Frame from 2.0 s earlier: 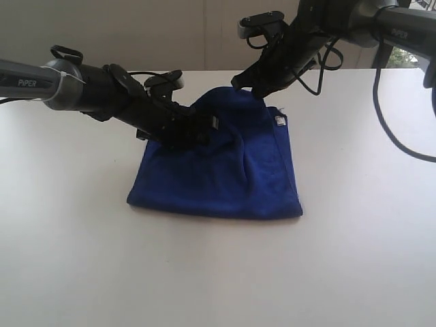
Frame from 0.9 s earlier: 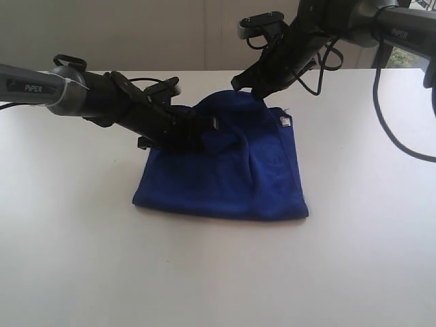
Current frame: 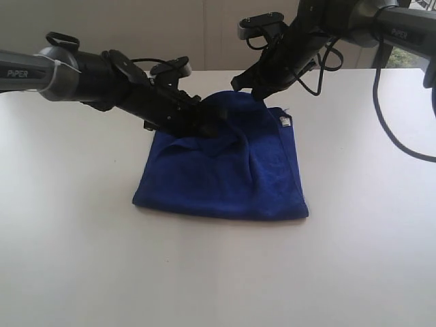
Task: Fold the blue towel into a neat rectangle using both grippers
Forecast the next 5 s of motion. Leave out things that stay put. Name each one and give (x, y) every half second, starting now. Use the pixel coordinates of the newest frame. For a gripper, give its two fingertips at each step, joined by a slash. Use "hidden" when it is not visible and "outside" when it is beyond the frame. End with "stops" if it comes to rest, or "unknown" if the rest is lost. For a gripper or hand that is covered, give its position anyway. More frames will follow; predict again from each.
robot's left gripper: (211, 136)/(217, 134) (206, 152)/(222, 149) (206, 152)/(221, 149) (212, 151)/(214, 151) (209, 131)/(211, 130) (218, 143)/(220, 142) (209, 148)/(225, 147) (218, 148)/(220, 148) (217, 133)/(219, 133) (221, 136)/(230, 136) (218, 135)/(232, 137)

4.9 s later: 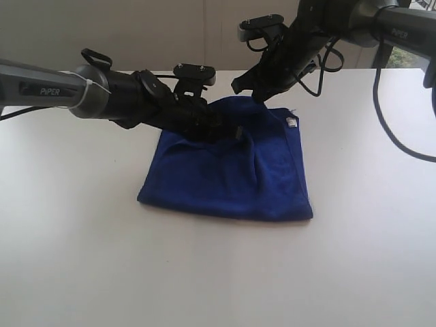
blue towel: (230, 166) (230, 166) (230, 166) (230, 166) (230, 166) (230, 166) (230, 165) (229, 162) (230, 151) (232, 145) (228, 151)
robot's left gripper: (218, 132)/(233, 134) (217, 144)/(232, 146) (223, 148)/(225, 148) (224, 139)/(226, 139) (220, 138)/(237, 140) (219, 148)/(235, 150) (223, 144)/(224, 145) (212, 114)/(214, 114) (192, 95)/(194, 96) (162, 89)/(163, 90) (130, 87)/(132, 88)
robot's right gripper: (255, 99)/(255, 99) (255, 99)/(255, 99) (255, 99)/(255, 99) (255, 99)/(255, 99) (255, 100)/(255, 99) (255, 100)/(255, 100) (255, 100)/(255, 100) (255, 101)/(256, 101) (272, 60)/(273, 60) (294, 53)/(295, 52) (311, 79)/(312, 79)

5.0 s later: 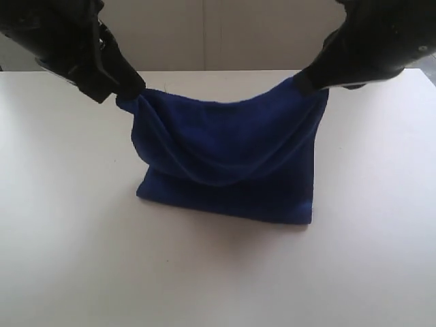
blue towel: (228, 151) (218, 187) (219, 219) (223, 232) (226, 225) (230, 212) (235, 205) (234, 197) (232, 190) (231, 182) (230, 169)
robot's left gripper: (130, 87)/(132, 88) (83, 145)/(84, 147) (47, 211)/(48, 213) (70, 270)/(71, 272) (66, 228)/(68, 229) (115, 172)/(117, 174) (140, 140)/(142, 141) (133, 99)/(135, 100) (149, 89)/(151, 90) (154, 97)/(156, 97) (163, 80)/(165, 81)
robot's right gripper: (311, 79)/(312, 79) (325, 145)/(326, 144) (354, 239)/(354, 237) (369, 244)/(370, 243) (397, 211)/(398, 210) (351, 151)/(352, 150) (332, 128)/(333, 127) (322, 106)/(323, 105) (317, 85)/(318, 84) (302, 93)/(303, 93) (303, 79)/(303, 79)

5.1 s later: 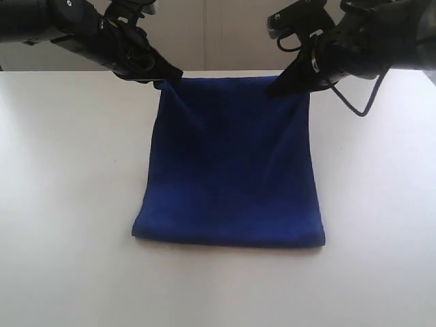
blue towel: (230, 166) (230, 168) (230, 172) (229, 176) (229, 179) (228, 177) (228, 177) (228, 177) (228, 177) (228, 177) (230, 173)
robot's left gripper: (164, 76)/(166, 76) (164, 82)/(166, 83) (165, 92)/(167, 92) (167, 105)/(169, 105) (168, 106)/(170, 107) (165, 103)/(171, 104) (152, 96)/(171, 98) (132, 90)/(149, 83) (140, 110)/(157, 101) (142, 113)/(158, 105) (141, 113)/(158, 105)
robot's right gripper: (302, 78)/(303, 78) (300, 78)/(301, 77) (299, 96)/(299, 96) (296, 101)/(297, 101) (289, 109)/(290, 109) (289, 108)/(296, 105) (306, 88)/(319, 85) (297, 88)/(308, 91) (285, 105)/(295, 108) (274, 107)/(282, 110) (280, 95)/(280, 96)

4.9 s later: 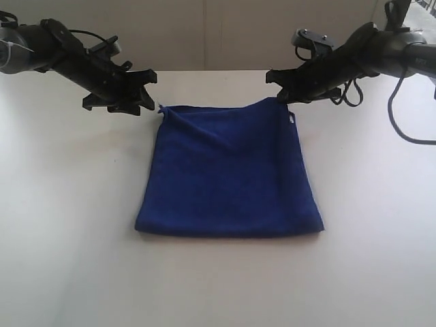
blue towel: (229, 174) (235, 168) (236, 170) (236, 171) (236, 171) (236, 171) (236, 171) (231, 171) (229, 171) (227, 171) (225, 171)
robot's left gripper: (142, 113)/(159, 105) (141, 113)/(158, 105) (141, 114)/(158, 106) (139, 116)/(156, 109) (146, 123)/(148, 123) (153, 132)/(155, 132) (178, 138)/(180, 138) (167, 159)/(169, 159) (164, 160)/(166, 160) (163, 161)/(164, 161) (160, 140)/(162, 140)
robot's right gripper: (279, 100)/(279, 100) (289, 94)/(289, 94) (292, 101)/(294, 101) (298, 103)/(312, 104) (307, 116)/(307, 116) (294, 131)/(294, 131) (299, 152)/(299, 152) (300, 155)/(300, 155) (300, 155)/(300, 155) (300, 155)/(300, 155) (300, 144)/(300, 144)

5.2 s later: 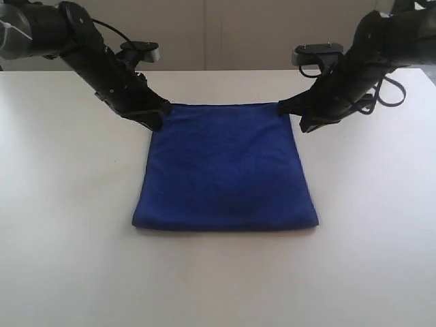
blue towel: (224, 171) (224, 171) (224, 171) (224, 171) (224, 171) (224, 171) (219, 169) (222, 183) (224, 179) (224, 173) (224, 167)
robot's left gripper: (160, 128)/(161, 128) (148, 138)/(150, 138) (145, 194)/(146, 196) (151, 214)/(152, 216) (152, 208)/(150, 234) (152, 217)/(150, 244) (151, 226)/(151, 230) (153, 235)/(153, 239) (147, 200)/(147, 204) (151, 148)/(153, 151) (155, 134)/(156, 138)
robot's right gripper: (302, 130)/(302, 130) (314, 141)/(314, 141) (298, 197)/(298, 197) (291, 210)/(299, 188) (295, 225)/(297, 195) (303, 247)/(303, 217) (301, 210)/(301, 209) (304, 213)/(304, 212) (310, 178)/(310, 177) (297, 156)/(297, 155) (294, 136)/(294, 135)

